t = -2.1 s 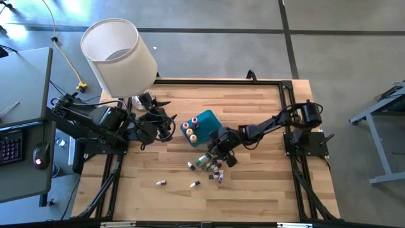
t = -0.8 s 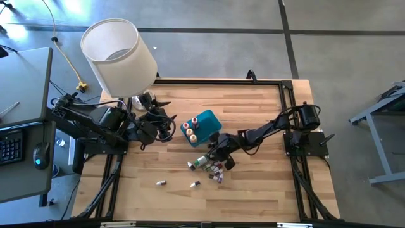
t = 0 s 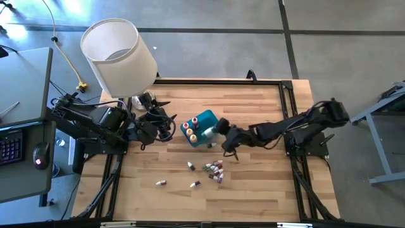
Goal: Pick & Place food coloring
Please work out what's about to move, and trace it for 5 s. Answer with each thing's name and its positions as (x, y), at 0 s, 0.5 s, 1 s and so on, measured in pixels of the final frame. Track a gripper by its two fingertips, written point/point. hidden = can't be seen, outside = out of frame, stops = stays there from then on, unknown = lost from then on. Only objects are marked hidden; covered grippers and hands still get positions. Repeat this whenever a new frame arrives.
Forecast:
large green food coloring bottle: (209, 132) (203, 131) hidden (199, 137) stops
small red dropper bottle: (218, 168) (218, 168) (218, 168) (218, 168) (218, 168) (218, 168) (218, 168) (218, 168) (229, 180) stops
small maroon dropper bottle: (218, 172) (218, 172) (218, 172) (218, 172) (218, 172) (218, 172) (218, 172) (218, 173) (223, 182) stops
small purple dropper bottle: (220, 179) (220, 179) (220, 179) (220, 179) (220, 179) (220, 179) (220, 179) (220, 179) (221, 189) (223, 192) (223, 193)
robot's left gripper: (171, 102)/(177, 113) (171, 102)/(177, 113) (171, 102)/(177, 113) (171, 102)/(177, 113) (171, 102)/(177, 113) (171, 102)/(177, 114) (172, 105)/(178, 116) (173, 110)/(178, 121) stops
robot's right gripper: (219, 127)/(216, 125) (209, 126)/(205, 126) (208, 127)/(205, 128) (207, 133)/(203, 135) (205, 134)/(200, 136) (200, 132)/(196, 132) (220, 158)/(217, 153) (216, 167)/(214, 162) (216, 162)/(214, 157) (213, 153)/(212, 150) (209, 130)/(208, 126)

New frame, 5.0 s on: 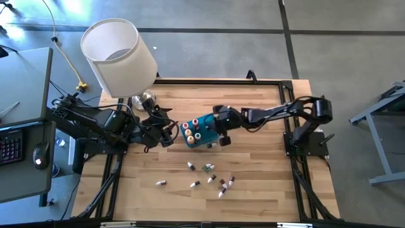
small red dropper bottle: (232, 181) (232, 181) (232, 181) (232, 182) (228, 179) (220, 163) (216, 155) stops
robot's left gripper: (173, 109)/(178, 120) (173, 109)/(178, 121) (174, 110)/(180, 121) (176, 112)/(181, 123) (176, 146)/(178, 157) (171, 172)/(173, 182) (170, 172)/(172, 181) (162, 177)/(164, 187) (162, 176)/(164, 185) (170, 175)/(171, 177) (203, 140)/(204, 143)
robot's right gripper: (209, 130)/(208, 126) (227, 158)/(222, 152) (234, 182)/(228, 177) (233, 182)/(228, 177) (231, 180)/(229, 178) (223, 161)/(221, 158) (220, 149)/(219, 147) (219, 148)/(216, 142) (218, 148)/(216, 142) (220, 148)/(218, 143) (234, 154)/(232, 148)

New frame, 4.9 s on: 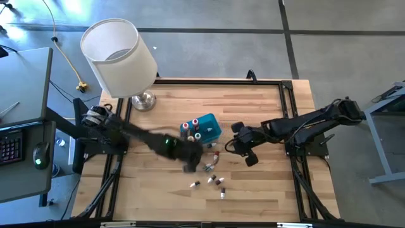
small red dropper bottle: (216, 156) (216, 156) hidden hidden hidden hidden hidden (206, 126) stops
robot's left gripper: (198, 148)/(198, 151) (210, 117)/(210, 120) (209, 119)/(210, 126) (216, 106)/(217, 115) (214, 99)/(216, 108) (207, 101)/(209, 110) (182, 98)/(186, 107) (180, 100)/(184, 109) (179, 99)/(183, 108) (179, 97)/(183, 106) (188, 115)/(192, 125)
robot's right gripper: (232, 152)/(230, 147) (236, 158)/(234, 152) (232, 160)/(229, 154) (220, 162)/(217, 157) (216, 159)/(213, 154) (219, 156)/(216, 153) (213, 150)/(212, 147) (207, 125)/(207, 121) (208, 131)/(207, 126) (222, 172)/(219, 167) (226, 181)/(224, 175)

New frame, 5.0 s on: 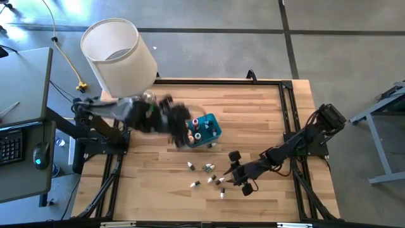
small maroon dropper bottle: (220, 181) (220, 181) (219, 179) (218, 171) (214, 147) (212, 128) (211, 128) (211, 128) (211, 128) (211, 128) hidden
robot's left gripper: (188, 115)/(192, 125) (195, 167)/(197, 177) (196, 171)/(197, 180) (196, 171)/(197, 180) (196, 171)/(197, 179) (196, 169)/(198, 178) (190, 169)/(190, 178) (193, 162)/(192, 171) (193, 163)/(191, 172) (197, 167)/(197, 169) (214, 136)/(215, 139)
robot's right gripper: (226, 181)/(224, 175) (224, 182)/(222, 177) (219, 183)/(217, 177) (218, 182)/(217, 179) (210, 144)/(209, 141) (211, 131)/(211, 126) (208, 136)/(208, 131) (210, 150)/(209, 145) (214, 155)/(214, 150) (228, 161)/(227, 154) (240, 165)/(239, 158)

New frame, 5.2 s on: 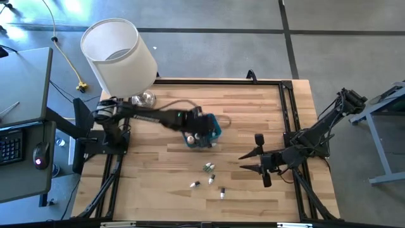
small purple dropper bottle: (223, 193) (223, 193) (223, 193) (223, 193) hidden hidden hidden (233, 183) (233, 183) hidden hidden
robot's left gripper: (209, 127)/(209, 130) (209, 120)/(210, 126) (218, 117)/(219, 124) (221, 116)/(222, 123) (221, 116)/(222, 123) (221, 117)/(222, 123) (221, 117)/(222, 123) (221, 117)/(222, 124) (222, 117)/(222, 124) (215, 119)/(216, 126) (197, 118)/(199, 125)
robot's right gripper: (241, 166)/(240, 159) (241, 167)/(239, 161) (233, 197)/(229, 193) (221, 194)/(217, 190) (220, 194)/(217, 189) (225, 183)/(222, 178) (229, 184)/(226, 179) (236, 184)/(233, 179) (233, 187)/(230, 182) (232, 184)/(230, 181) (228, 182)/(228, 182)

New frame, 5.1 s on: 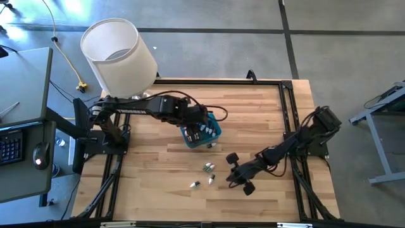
small purple dropper bottle: hidden (239, 180) (239, 178) (228, 160) (213, 136) hidden (207, 135) stops
robot's left gripper: (197, 118)/(199, 125) (197, 119)/(198, 126) (197, 119)/(199, 126) (196, 119)/(198, 126) (189, 116)/(191, 123) (185, 109)/(188, 115) (174, 130)/(178, 136) (194, 170)/(196, 177) (199, 177)/(201, 183) (197, 179)/(199, 185) (204, 176)/(207, 181)
robot's right gripper: (227, 181)/(227, 180) (238, 183)/(235, 178) (240, 181)/(238, 176) (233, 175)/(232, 172) (208, 129)/(208, 126) (210, 129)/(209, 124) (220, 127)/(220, 120) (226, 133)/(227, 127) (223, 136)/(223, 130) stops

